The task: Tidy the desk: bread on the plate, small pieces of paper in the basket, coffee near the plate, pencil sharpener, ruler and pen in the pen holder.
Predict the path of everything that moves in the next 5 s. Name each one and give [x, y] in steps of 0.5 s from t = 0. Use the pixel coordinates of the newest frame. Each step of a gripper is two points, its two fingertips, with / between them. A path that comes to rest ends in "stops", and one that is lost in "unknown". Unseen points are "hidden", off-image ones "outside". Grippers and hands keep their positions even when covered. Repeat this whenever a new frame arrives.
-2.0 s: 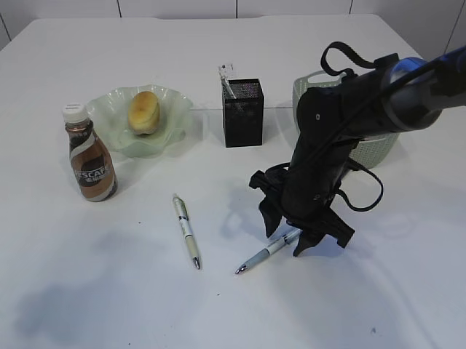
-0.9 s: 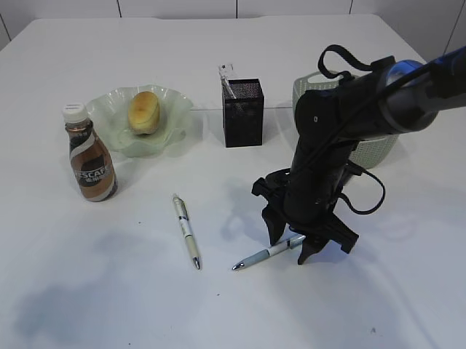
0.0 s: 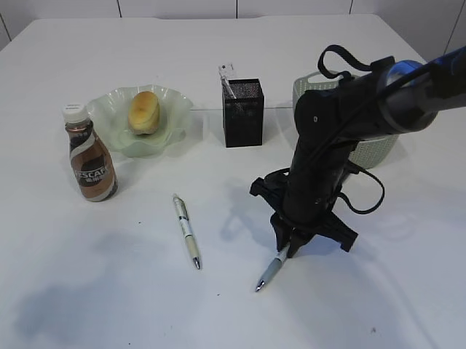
blue-grey and white pen: [280, 258] [291, 271] [296, 258] [300, 254] [299, 247] [295, 227] [280, 183] [262, 127] [241, 74] [235, 46] [234, 37]
robot's right gripper: [286, 251]/[292, 254] [293, 262]/[300, 265] [289, 242]/[296, 244] [297, 244]/[303, 245] [295, 240]/[302, 240] [289, 219]/[295, 219] [274, 174]/[280, 173] [260, 114]/[266, 114] [240, 66]/[246, 65] [235, 37]/[241, 36] [238, 29]/[243, 28]

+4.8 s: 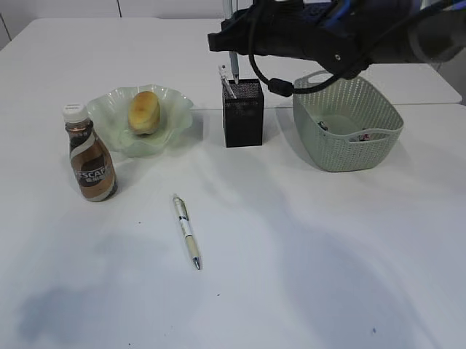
blue-grey and white pen: [232, 36] [236, 37] [239, 41] [239, 53] [239, 61] [239, 68] [239, 75] [243, 98] stops
robot's right gripper: [233, 29]/[238, 28] [233, 24]/[237, 23] [241, 40]/[245, 38] [241, 49]/[245, 48] [240, 58]/[244, 56] [239, 60]/[243, 58] [239, 72]/[244, 70] [242, 85]/[257, 79] [261, 66]/[276, 60] [288, 66]/[302, 62] [289, 113]/[304, 108]

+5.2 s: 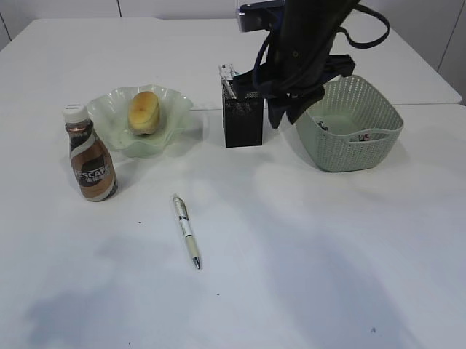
robot's right gripper: [277, 123]/[292, 119] [200, 153]/[221, 150] [167, 177]/[198, 173] [161, 183]/[189, 177] [165, 203]/[191, 196] [168, 217]/[193, 210] [167, 227]/[193, 219] [169, 226]/[194, 217] [169, 226]/[193, 218] [171, 229]/[193, 221] [182, 224]/[194, 219]

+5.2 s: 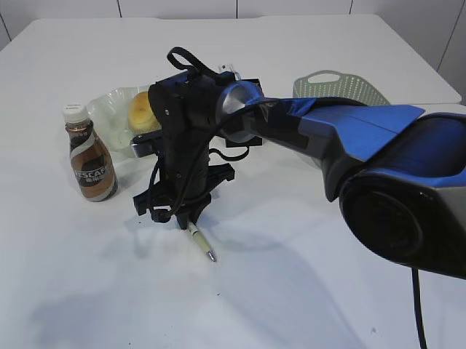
cream and white pen: [191, 228] [192, 222] [190, 192] [194, 142] [203, 71] [221, 25] [236, 4] [235, 2] [236, 15] [239, 39] [239, 49]
robot's right gripper: [184, 223]/[192, 220] [186, 218]/[191, 215] [181, 189]/[187, 187] [187, 141]/[193, 139] [196, 49]/[202, 46] outside outside outside [230, 10]/[235, 8] [232, 24]/[237, 22] [236, 37]/[241, 35]

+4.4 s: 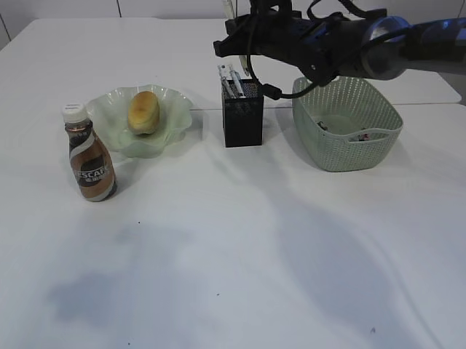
cream and white pen: [240, 36] [239, 47] [239, 57] [241, 63] [244, 65] [241, 81] [237, 101] stops
robot's right gripper: [235, 26]/[240, 24] [232, 32]/[237, 30] [240, 43]/[244, 42] [242, 57]/[247, 55] [245, 60]/[249, 58] [243, 66]/[253, 63] [243, 68]/[260, 62] [261, 4]/outside outside outside outside

